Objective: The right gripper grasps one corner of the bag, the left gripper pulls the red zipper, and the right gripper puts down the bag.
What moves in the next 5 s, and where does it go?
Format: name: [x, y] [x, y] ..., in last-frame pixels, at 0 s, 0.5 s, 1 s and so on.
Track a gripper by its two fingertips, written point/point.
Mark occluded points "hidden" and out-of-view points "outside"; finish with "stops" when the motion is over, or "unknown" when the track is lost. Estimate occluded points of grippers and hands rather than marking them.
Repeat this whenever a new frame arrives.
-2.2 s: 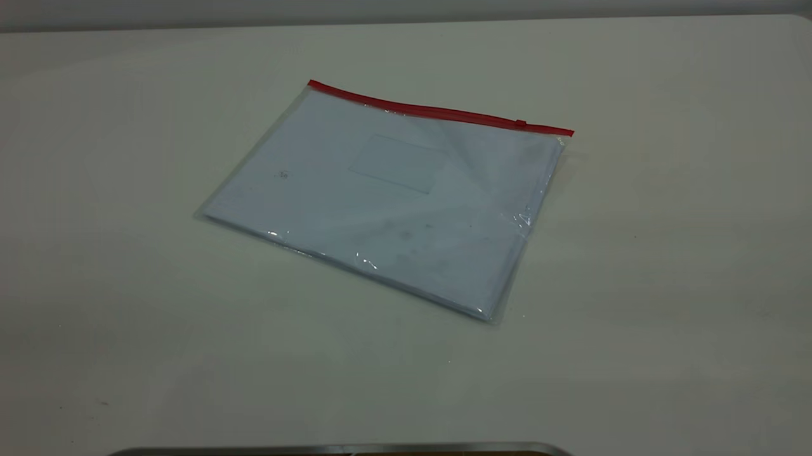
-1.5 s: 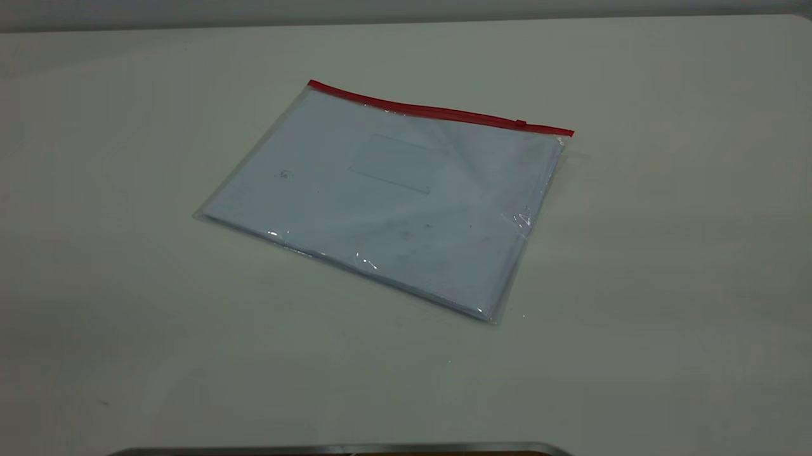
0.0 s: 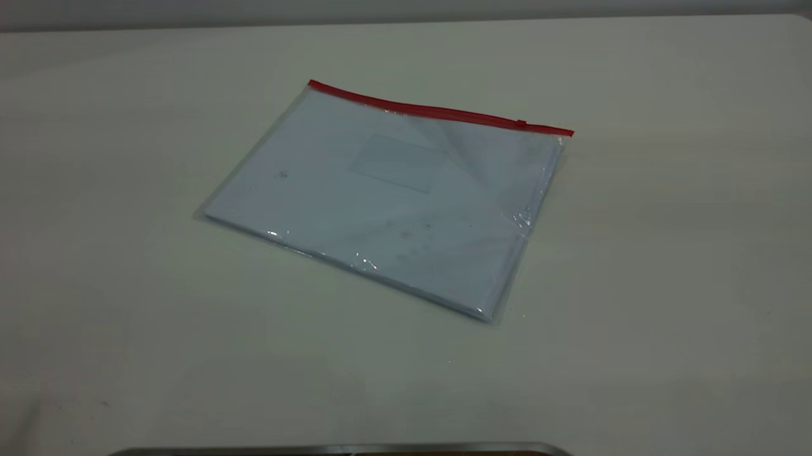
clear document bag with red zipper: [393, 196] [393, 196] [393, 196] [393, 196] [393, 196] [393, 196] [393, 196] [378, 206] [358, 218] [308, 256] [285, 259]
robot's left gripper: outside outside outside outside/[206, 3] [192, 11]/[238, 19] [196, 11]/[242, 17] [197, 11]/[243, 17] [201, 17]/[247, 23] [256, 15]/[285, 34] [341, 64]/[351, 93] [354, 100]/[360, 128]
robot's right gripper: outside outside outside [708, 121]/[760, 132] [606, 122]/[638, 130] [568, 150]/[592, 158] [542, 153]/[565, 161] [510, 156]/[527, 160] [473, 156]/[473, 156] [403, 167]/[404, 166] [389, 146]/[389, 145]

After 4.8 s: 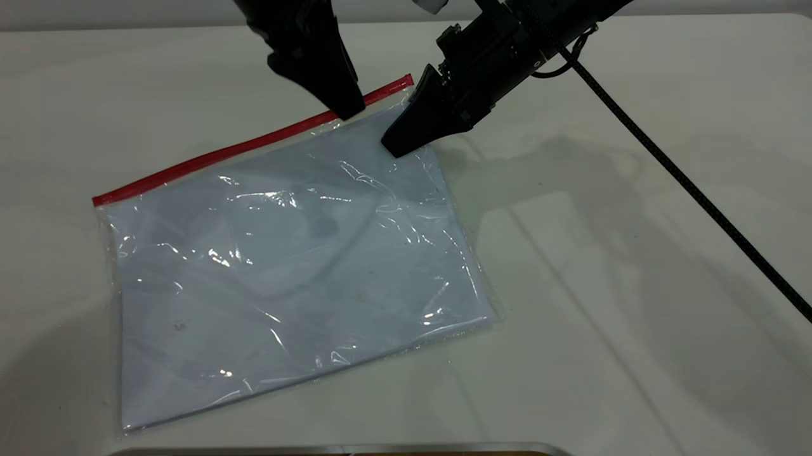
clear document bag with red zipper: [284, 258] [287, 260] [287, 261] [300, 252] [380, 215] [426, 193] [429, 191] [425, 219] [424, 231] stops
robot's left gripper: [353, 85]/[359, 113] [365, 106]/[371, 132] [371, 111]/[373, 118] [357, 119]/[357, 122] [321, 125]/[320, 128] [273, 138]/[273, 141] [243, 143]/[242, 146] [249, 129]/[269, 148] outside outside outside
robot's right gripper: [388, 146]/[388, 145] [389, 147]/[389, 146] [389, 150]/[389, 149] [399, 136]/[400, 135] [477, 97]/[478, 96] [528, 79]/[529, 79] [533, 77]/[533, 76] [543, 70]/[550, 65] outside outside outside

